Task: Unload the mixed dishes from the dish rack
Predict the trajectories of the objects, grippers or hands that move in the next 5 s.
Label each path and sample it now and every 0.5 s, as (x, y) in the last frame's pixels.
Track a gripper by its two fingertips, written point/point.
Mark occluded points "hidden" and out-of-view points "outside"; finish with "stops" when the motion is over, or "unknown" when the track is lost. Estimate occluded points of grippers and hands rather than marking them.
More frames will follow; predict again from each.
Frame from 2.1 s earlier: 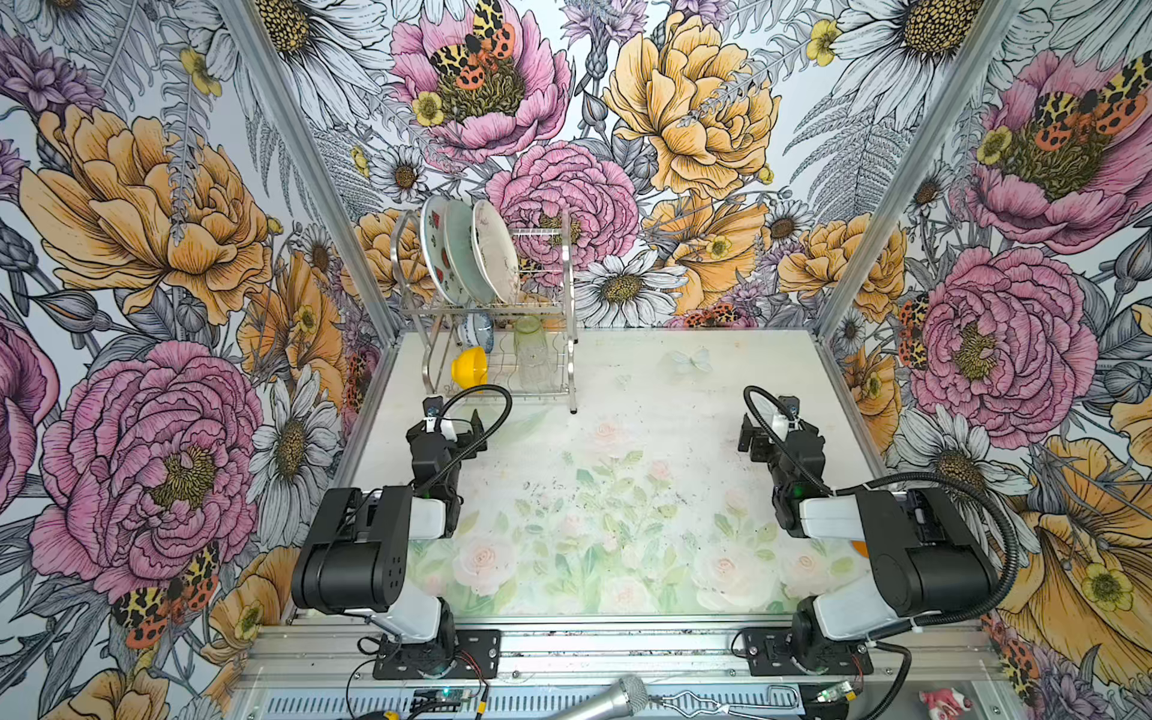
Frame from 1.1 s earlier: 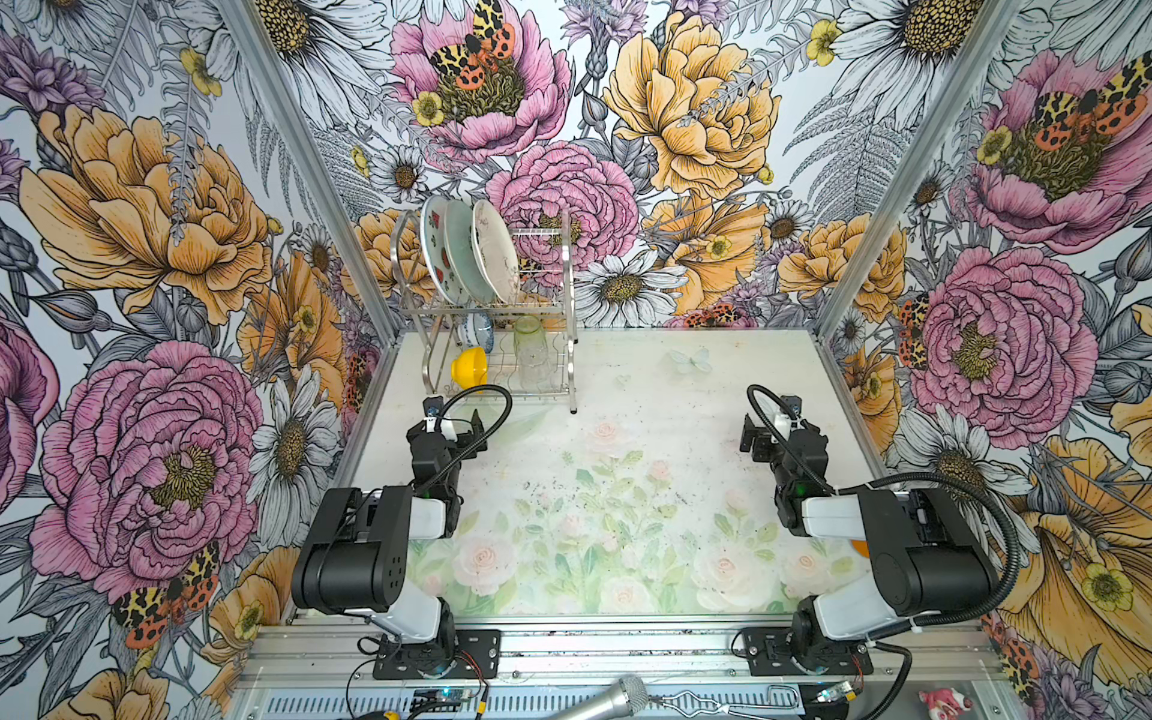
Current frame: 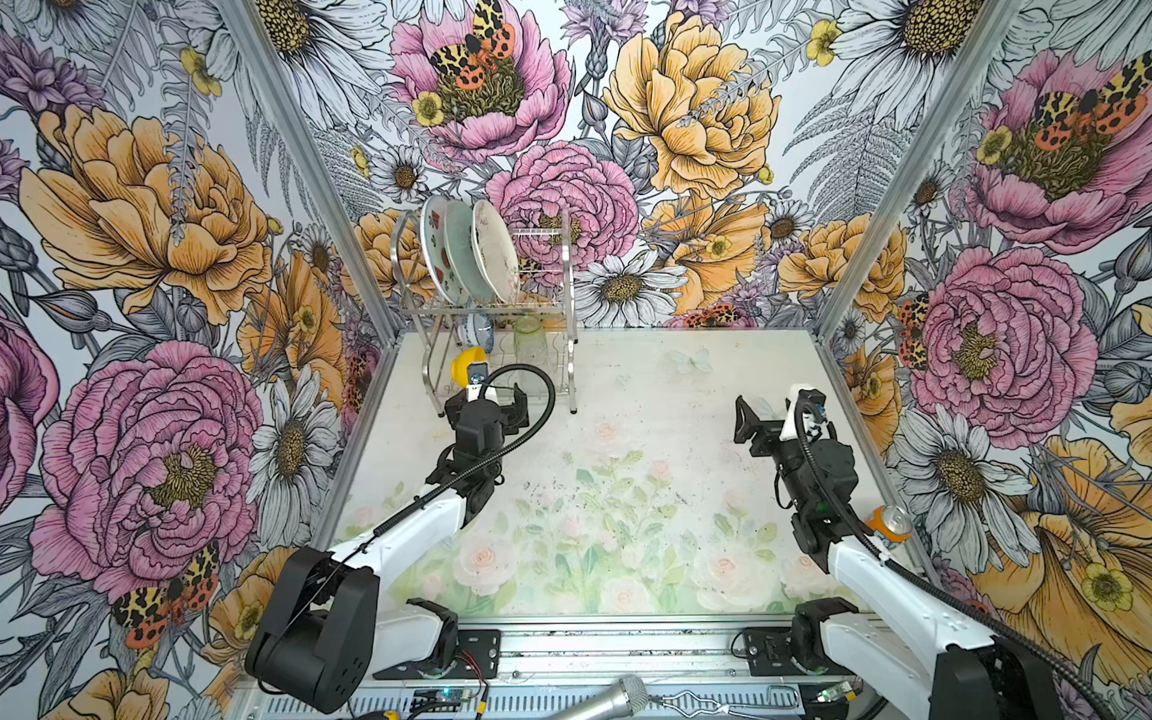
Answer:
chrome wire dish rack: (490, 310) (490, 310) (490, 310) (490, 310) (496, 310) (511, 312) (540, 319) (586, 327) stops
white plate with red pattern: (441, 254) (441, 254) (442, 254) (444, 253) (449, 252) (464, 255) (495, 262) (542, 270) stops
pale green plate: (466, 252) (466, 252) (467, 252) (469, 252) (474, 251) (489, 254) (519, 263) (567, 271) stops
cream plate: (495, 252) (495, 252) (496, 252) (498, 252) (503, 251) (518, 254) (548, 265) (596, 275) stops
yellow bowl: (470, 369) (470, 369) (470, 369) (470, 369) (473, 369) (485, 372) (508, 380) (547, 388) stops
blue patterned bowl: (475, 333) (475, 333) (475, 333) (476, 333) (479, 333) (490, 336) (514, 342) (557, 350) stops
green translucent cup: (529, 337) (529, 337) (529, 337) (530, 337) (533, 337) (544, 338) (570, 345) (613, 361) stops
clear glass: (535, 367) (535, 367) (535, 367) (535, 367) (538, 367) (550, 369) (575, 378) (613, 395) stops
robot's left gripper: (467, 390)/(515, 386) (537, 382)/(581, 385) (564, 372)/(597, 374) (572, 376)/(591, 378) (574, 377)/(584, 378) (584, 377)/(590, 377) (618, 394)/(625, 395) (652, 414)/(661, 416) (640, 403)/(686, 416) (577, 418)/(627, 426) (479, 424)/(524, 410)
robot's right gripper: (739, 399)/(786, 399) (730, 420)/(768, 420) (751, 422)/(778, 434) (750, 433)/(777, 445) (751, 434)/(780, 446) (752, 435)/(780, 449) (751, 438)/(779, 452) (750, 440)/(778, 455) (748, 448)/(777, 466) (741, 452)/(771, 470) (709, 448)/(744, 457)

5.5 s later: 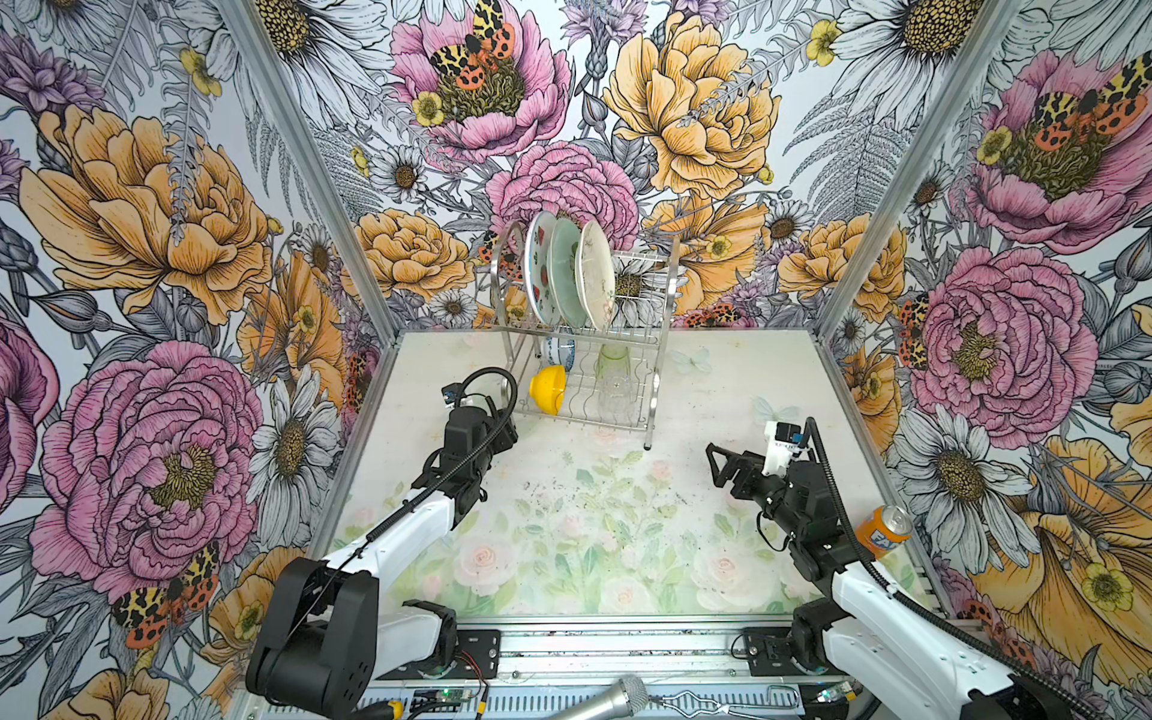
chrome wire dish rack: (585, 328) (585, 328) (585, 328) (585, 328) (585, 328) (586, 329) (593, 335) (602, 343) (601, 361) stops
white plate with red pattern: (540, 268) (540, 268) (540, 268) (540, 268) (540, 268) (541, 269) (548, 276) (557, 287) (554, 308) stops
pale green plate: (565, 272) (565, 272) (565, 272) (565, 272) (565, 272) (566, 273) (572, 279) (581, 287) (579, 308) stops
cream plate: (596, 275) (596, 275) (596, 275) (596, 275) (596, 275) (596, 275) (601, 280) (610, 288) (609, 307) stops
yellow bowl: (547, 389) (547, 389) (547, 389) (547, 389) (547, 389) (548, 390) (555, 398) (566, 409) (565, 429) stops
blue patterned bowl: (558, 351) (558, 351) (558, 351) (558, 351) (558, 351) (559, 352) (561, 359) (564, 368) (562, 386) stops
green translucent cup: (614, 364) (614, 364) (614, 364) (614, 364) (614, 364) (615, 364) (619, 366) (625, 371) (624, 387) stops
clear glass: (614, 398) (614, 398) (614, 398) (614, 398) (614, 398) (615, 398) (623, 401) (634, 406) (639, 422) stops
robot's left gripper: (478, 422)/(507, 411) (487, 409)/(511, 400) (491, 400)/(513, 393) (497, 391)/(515, 387) (505, 391)/(514, 390) (508, 393)/(515, 393) (511, 395)/(518, 395) (529, 415)/(535, 415) (535, 443)/(541, 443) (526, 449)/(532, 449) (512, 433)/(551, 432)
robot's right gripper: (708, 448)/(743, 454) (709, 453)/(744, 460) (707, 456)/(743, 463) (709, 455)/(744, 463) (708, 455)/(744, 464) (709, 451)/(745, 460) (711, 448)/(747, 457) (710, 451)/(746, 458) (697, 448)/(736, 450) (675, 457)/(709, 452) (656, 458)/(694, 448)

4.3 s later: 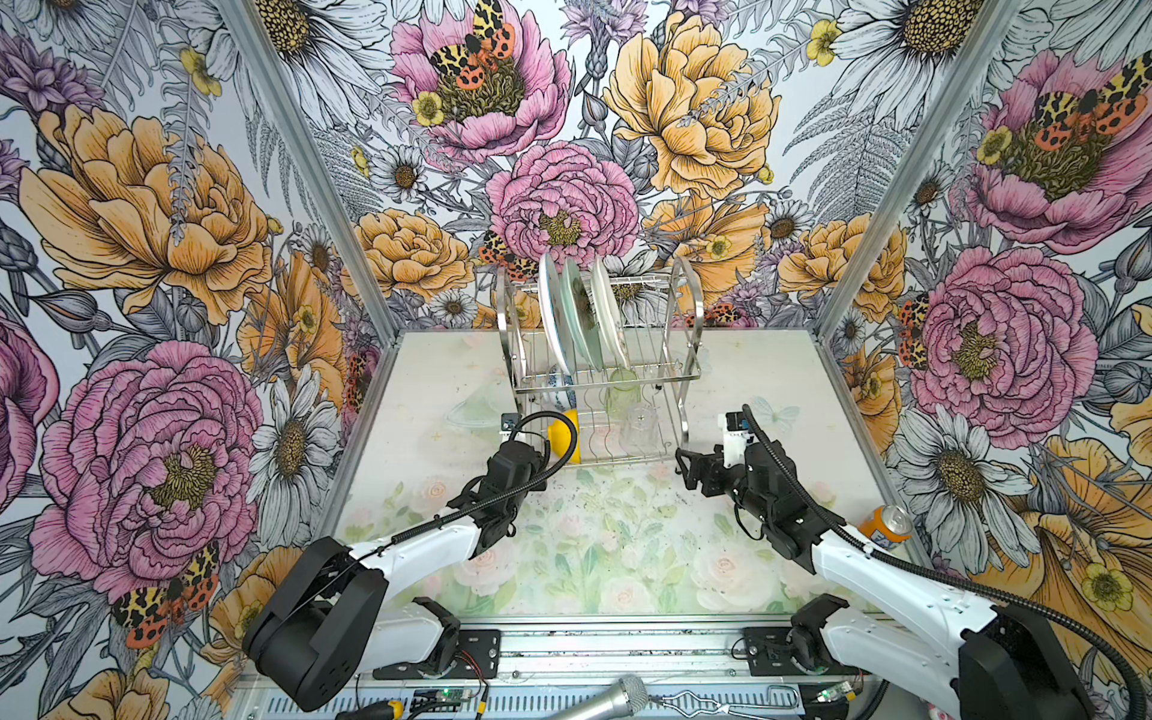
robot's left gripper: (527, 449)/(533, 449) (519, 440)/(543, 439) (494, 447)/(541, 444) (474, 460)/(519, 453) (472, 464)/(515, 457) (481, 465)/(523, 459) stops
robot's right gripper: (677, 453)/(714, 449) (665, 452)/(702, 445) (631, 469)/(665, 453) (593, 461)/(617, 446) (573, 456)/(588, 445) (567, 454)/(578, 446) (564, 449)/(573, 442) (560, 449)/(568, 443) (559, 448)/(564, 444) stops

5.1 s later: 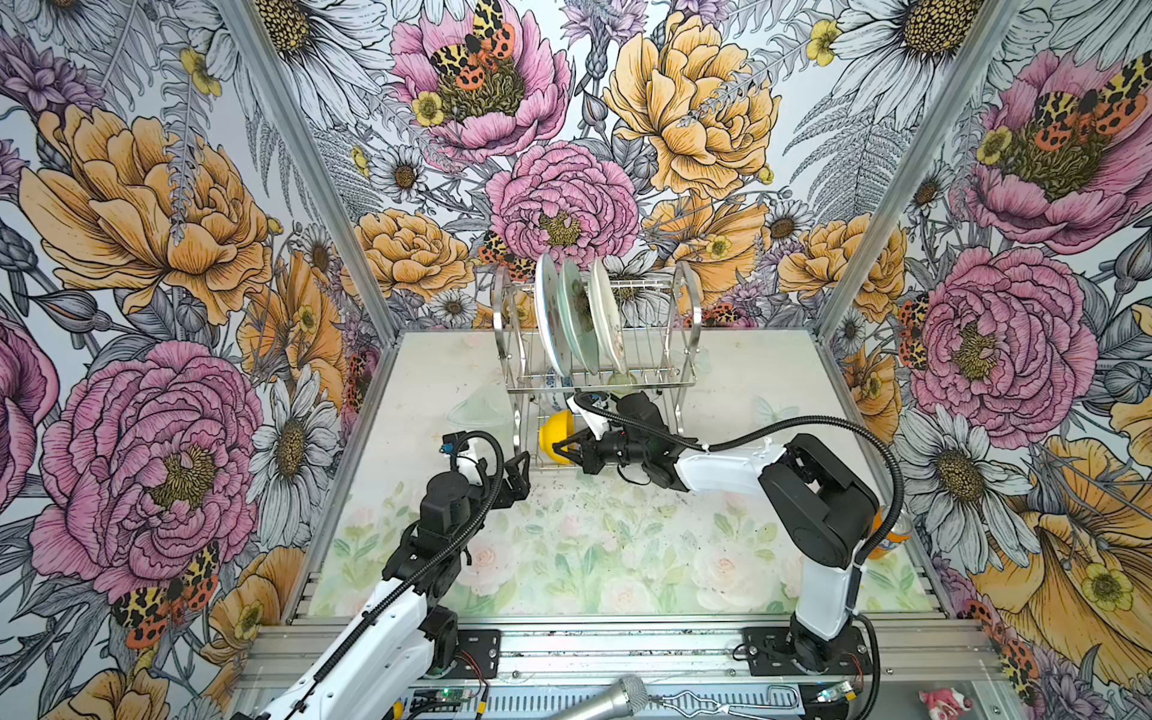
yellow bowl: (556, 437) (554, 437) (554, 437) (554, 435) (553, 433) (555, 430) (562, 437) (583, 446) (644, 446) (697, 445) (737, 442)
robot's left gripper: (487, 460)/(527, 455) (487, 461)/(527, 455) (487, 460)/(527, 454) (487, 460)/(527, 454) (488, 458)/(528, 452) (488, 457)/(528, 451) (489, 459)/(529, 452) (489, 455)/(529, 448) (494, 451)/(534, 445) (520, 447)/(560, 447) (530, 446)/(569, 448)
robot's right gripper: (554, 448)/(556, 446) (551, 450)/(553, 448) (551, 449)/(553, 447) (552, 447)/(554, 446) (551, 445)/(553, 444) (550, 442)/(551, 440) (556, 455)/(557, 453) (578, 468)/(579, 465) (633, 464)/(635, 462) (686, 454)/(688, 453) (716, 449)/(719, 449)

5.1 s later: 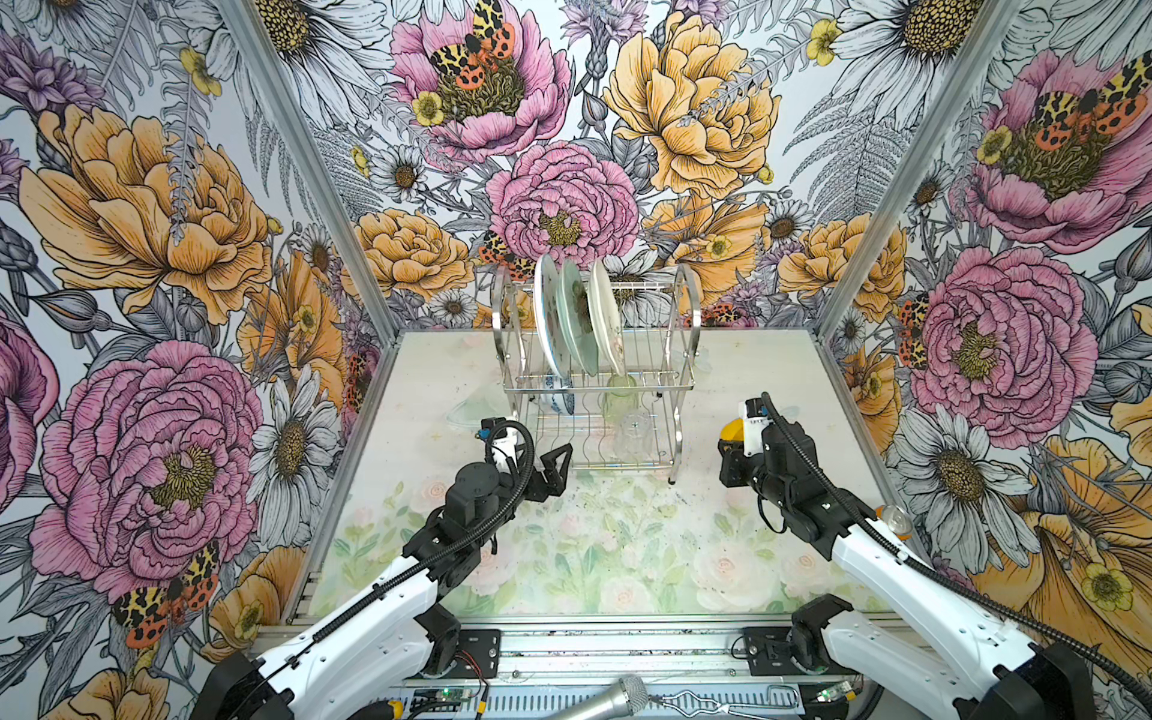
yellow bowl: (742, 441) (765, 448) (769, 464) (762, 464) (756, 458) stops
robot's right gripper: (720, 445)/(723, 445) (738, 438)/(742, 438) (737, 463)/(740, 463) (732, 465)/(740, 464) (720, 452)/(750, 450) (719, 439)/(751, 439) (699, 454)/(731, 452) (667, 455)/(698, 450) (638, 457)/(676, 448) (608, 446)/(650, 434) (606, 438)/(650, 430)

